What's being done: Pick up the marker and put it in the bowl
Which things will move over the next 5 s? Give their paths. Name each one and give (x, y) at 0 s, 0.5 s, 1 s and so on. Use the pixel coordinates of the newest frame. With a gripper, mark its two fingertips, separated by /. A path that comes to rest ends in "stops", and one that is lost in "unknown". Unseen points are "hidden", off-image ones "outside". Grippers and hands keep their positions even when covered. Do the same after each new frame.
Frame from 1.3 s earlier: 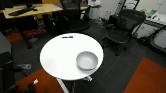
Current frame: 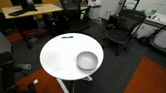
gripper: (34, 11)/(27, 10) (44, 13)/(41, 10) (51, 17)/(48, 13) (57, 20)/(54, 16) (62, 25)/(59, 20) (65, 30)/(63, 26) (65, 33)/(64, 29) (66, 35)/(65, 30) (67, 36)/(66, 32) (68, 37)/(67, 33) (68, 38)/(67, 34)

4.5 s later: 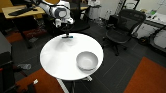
marker with teal cap: (67, 37) (67, 37) (67, 37) (67, 37) (70, 35) (75, 32) (78, 37) (82, 47) (85, 56) (88, 65) (87, 64)
gripper: (68, 37)/(67, 33) (68, 38)/(67, 34) (68, 39)/(68, 36) (68, 38)/(68, 37) (70, 36)/(70, 35) (76, 32)/(76, 32) (80, 38)/(79, 37) (83, 46)/(83, 45) (87, 50)/(86, 49) (89, 53)/(88, 49) (90, 53)/(89, 46)

